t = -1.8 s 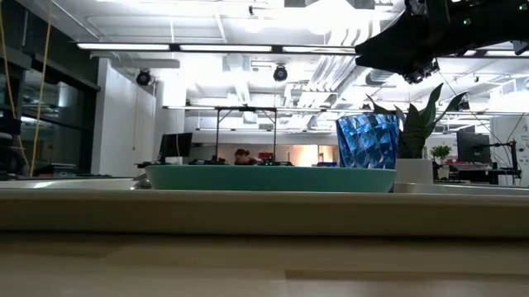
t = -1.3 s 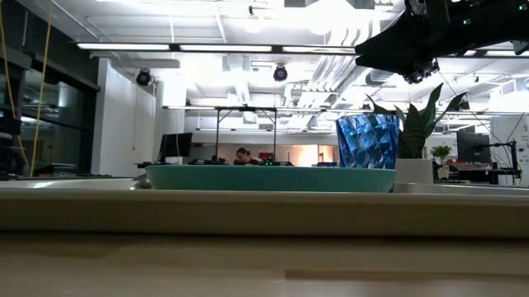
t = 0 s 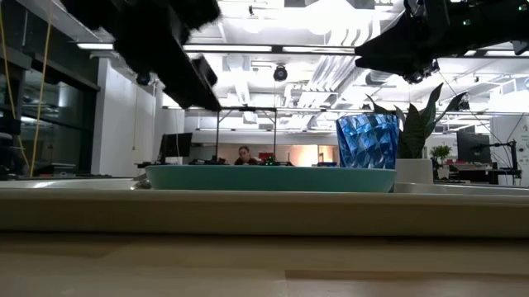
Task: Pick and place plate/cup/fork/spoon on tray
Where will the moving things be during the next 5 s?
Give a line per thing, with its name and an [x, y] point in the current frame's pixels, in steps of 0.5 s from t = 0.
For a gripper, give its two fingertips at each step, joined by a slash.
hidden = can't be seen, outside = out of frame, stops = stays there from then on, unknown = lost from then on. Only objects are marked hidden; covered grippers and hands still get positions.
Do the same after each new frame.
fork with red handle: [194, 181] [194, 181] [194, 181] [200, 170] [207, 160] [227, 86] [229, 52] [224, 59] [226, 66] [236, 69] [240, 68]
robot's left gripper: [219, 109]/[204, 94] [225, 158]/[211, 167] [213, 178]/[200, 183] [212, 188]/[200, 194] [214, 169]/[213, 170] [216, 103]/[216, 103] [227, 41]/[227, 40] [223, 74]/[223, 74] [224, 78]/[224, 78] [240, 86]/[240, 86] [242, 83]/[242, 83]
robot's right gripper: [355, 52]/[355, 62] [355, 52]/[355, 63] [355, 54]/[355, 63] [355, 54]/[355, 64] [355, 54]/[355, 64] [355, 54]/[354, 64] [331, 58]/[323, 60] [297, 26]/[291, 31] [291, 24]/[286, 35] [295, 33]/[288, 44] [293, 29]/[287, 40]

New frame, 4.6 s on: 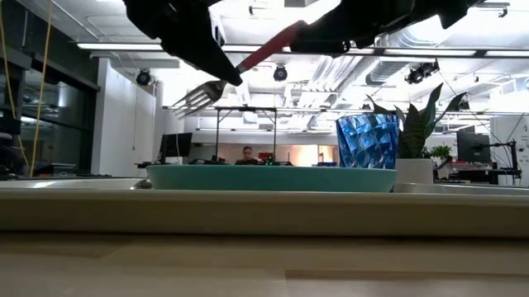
fork with red handle: [238, 69] [240, 68] [243, 67] [245, 66] [256, 66] [278, 64] hidden hidden hidden hidden hidden
robot's left gripper: [239, 84]/[239, 84] [242, 84]/[242, 84] [244, 82]/[244, 82] [245, 81]/[245, 81] [234, 53]/[232, 48] [212, 20]/[211, 7] outside outside outside outside outside
robot's right gripper: [297, 36]/[289, 46] [292, 27]/[287, 37] [290, 27]/[288, 30] [289, 27]/[289, 27] [300, 35]/[300, 36] [321, 43]/[321, 43] outside outside outside outside outside

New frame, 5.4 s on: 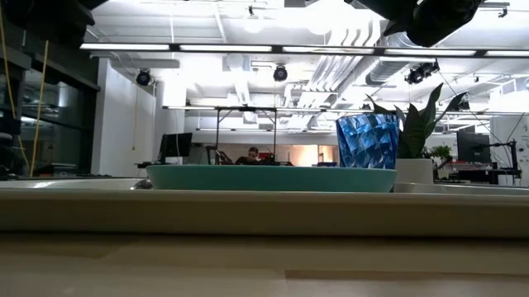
fork with red handle: hidden hidden hidden hidden hidden hidden [155, 54] [147, 101] [147, 120] [136, 118] [129, 120]
robot's left gripper: outside outside outside outside outside outside [174, 60]/[174, 60] [141, 113]/[141, 113] [160, 128]/[160, 128] [142, 123]/[142, 123] [141, 122]/[141, 122]
robot's right gripper: outside outside outside outside outside [295, 4]/[295, 12] [314, 42]/[315, 48] stops

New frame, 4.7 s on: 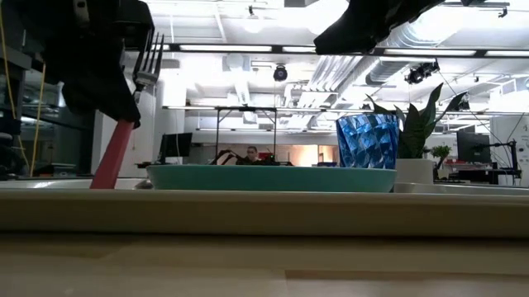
fork with red handle: [130, 116] [128, 122] [135, 137] [142, 153] [138, 177] [157, 166] [163, 171] [158, 181] [157, 186] stops
teal plate: [271, 179] [271, 179] [271, 179] [271, 179] [249, 134] [281, 168] [290, 180] stops
metal spoon: [161, 186] [161, 186] hidden hidden hidden [190, 186] [190, 186] hidden hidden hidden hidden
robot's left gripper: [137, 123]/[137, 123] [137, 130]/[137, 130] [154, 140]/[154, 140] [156, 160]/[156, 160] [154, 185]/[155, 185] [173, 172]/[173, 172] [181, 171]/[181, 171] [171, 188]/[172, 187] [169, 190]/[176, 185] [172, 166]/[178, 160] [159, 182]/[159, 182]

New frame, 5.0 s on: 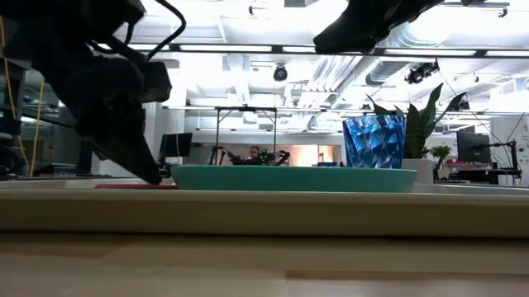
fork with red handle: [158, 186] [167, 188] [176, 188] stops
teal plate: [294, 180] [304, 180] [317, 180] [321, 180] [322, 180] [326, 180] [337, 180] [347, 180] stops
blue faceted cup: [374, 153] [376, 153] [376, 153] [376, 153] [376, 153] [376, 153] [382, 153] [388, 153] stops
robot's left gripper: [159, 182]/[159, 182] [170, 178]/[170, 178] [172, 183]/[172, 183] [200, 170]/[200, 170] [196, 181]/[200, 176] [196, 186]/[202, 177] [197, 199]/[203, 190] [209, 195]/[212, 189] [219, 179]/[219, 179] [208, 146]/[208, 146] [172, 164]/[172, 164]

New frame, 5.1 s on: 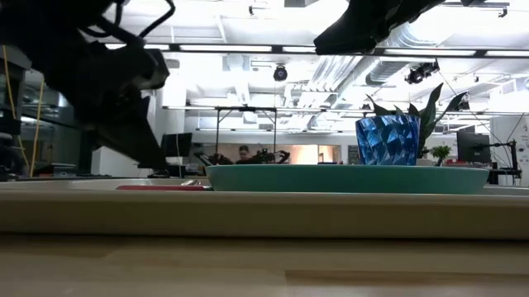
fork with red handle: [180, 188] [188, 188] [188, 188] [193, 188] [198, 189] [197, 189] [197, 189] [197, 189] [197, 189] [199, 189] [206, 188]
teal plate: [347, 180] [347, 180] [347, 180] [347, 180] [347, 180] [347, 180] [347, 180] [347, 180] [347, 180] [358, 180] [430, 181]
robot's left gripper: [166, 169]/[166, 169] [173, 191]/[173, 191] [177, 180]/[177, 180] [183, 188]/[183, 188] [189, 185]/[189, 185] [194, 177]/[194, 177] [197, 160]/[197, 160] [193, 39]/[193, 39] [232, 12]/[232, 12] outside outside
robot's right gripper: [315, 44]/[316, 51] [315, 44]/[316, 51] [315, 44]/[316, 52] [315, 44]/[316, 52] [315, 44]/[316, 52] [315, 44]/[316, 52] [312, 65]/[312, 72] [391, 137]/[390, 137] [424, 189]/[424, 189] [447, 176]/[447, 176] [488, 182]/[488, 182]

